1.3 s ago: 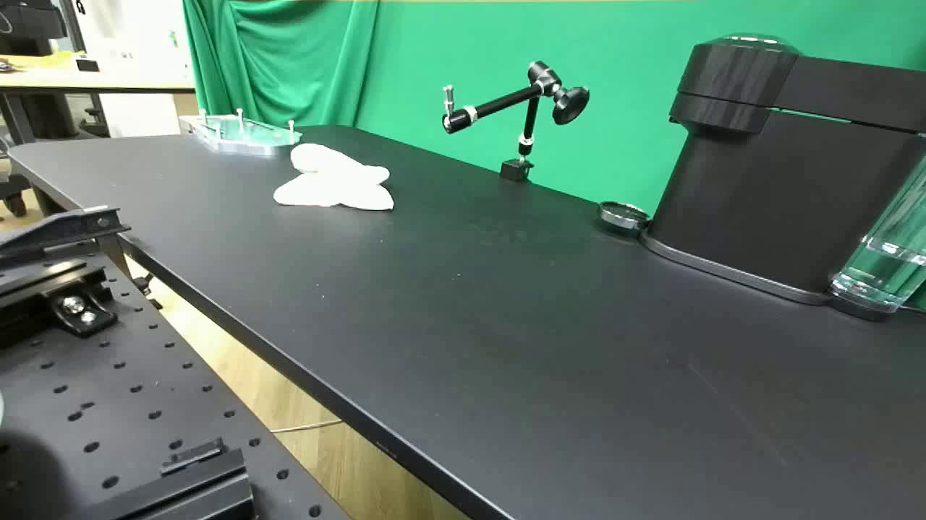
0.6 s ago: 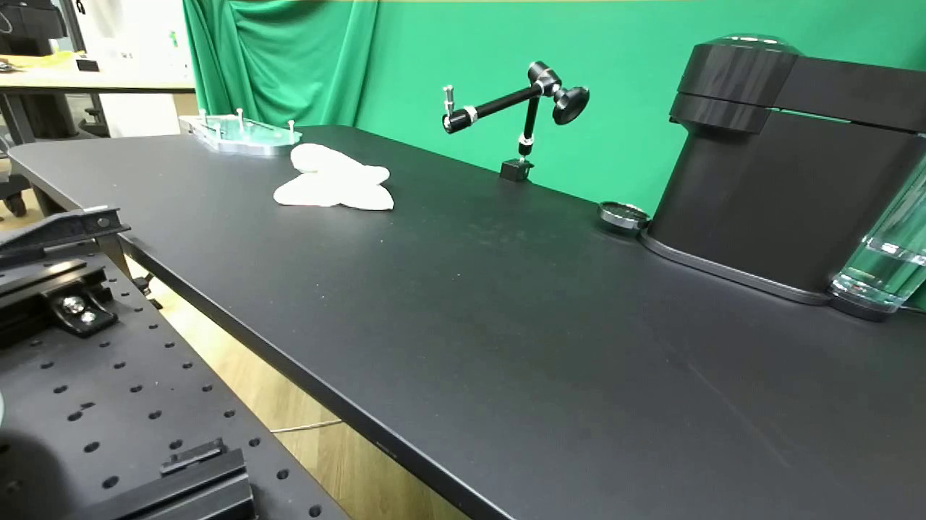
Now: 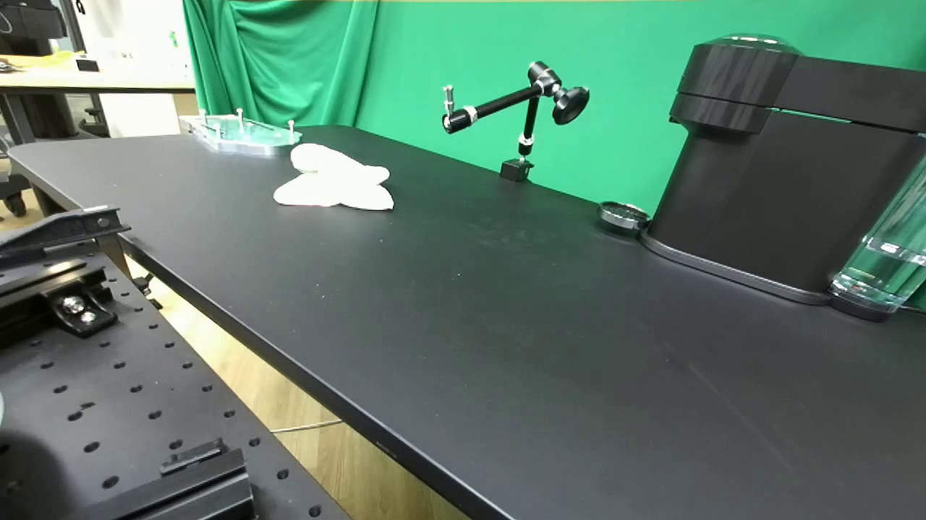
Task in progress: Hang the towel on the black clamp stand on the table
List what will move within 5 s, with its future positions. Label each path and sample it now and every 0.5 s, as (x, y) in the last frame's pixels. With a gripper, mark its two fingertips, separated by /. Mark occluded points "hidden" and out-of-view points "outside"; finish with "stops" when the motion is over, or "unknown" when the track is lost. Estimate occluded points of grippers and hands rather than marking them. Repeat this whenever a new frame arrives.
white towel: (334, 179) (334, 179) (334, 179) (334, 179) (334, 180) (339, 179) (365, 166) (403, 144) (437, 121) (456, 105) (470, 86)
black two-finger gripper: outside (343, 101)/(407, 94) (320, 120)/(384, 115) (300, 148)/(362, 145) (312, 170)/(352, 168) (338, 173)/(353, 173) (373, 147)/(380, 149) (409, 112)/(416, 116) (441, 81)/(449, 86) (460, 61)/(467, 66) (475, 41)/(483, 45)

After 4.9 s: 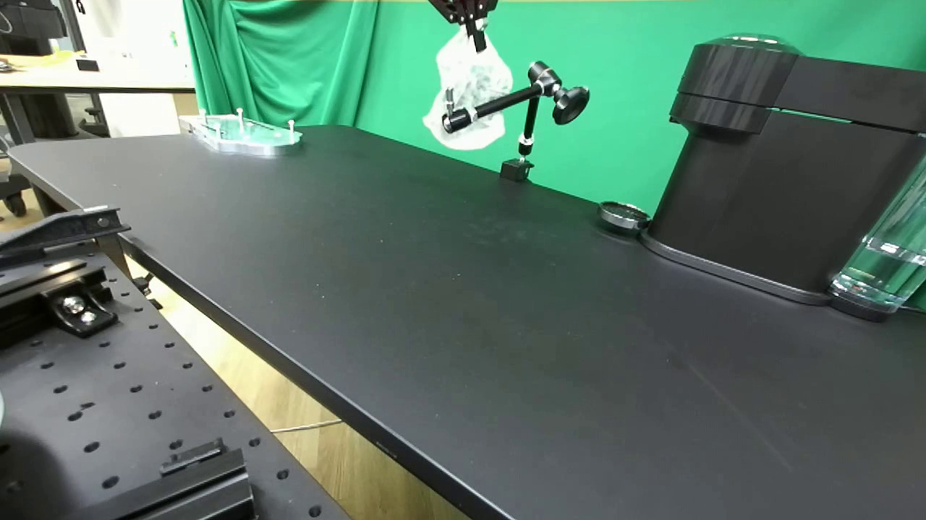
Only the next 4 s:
white towel: (470, 91) (472, 56) (476, 62) (466, 88) (458, 110) (453, 125) (449, 140) (444, 150) (443, 149)
black two-finger gripper: (475, 46)/(482, 51) (480, 4)/(487, 7) (487, 11)/(493, 14) (480, 41)/(486, 44) (469, 65)/(480, 67) (457, 74)/(487, 70) (441, 69)/(488, 58) (399, 61)/(451, 55) (359, 55)/(414, 56)

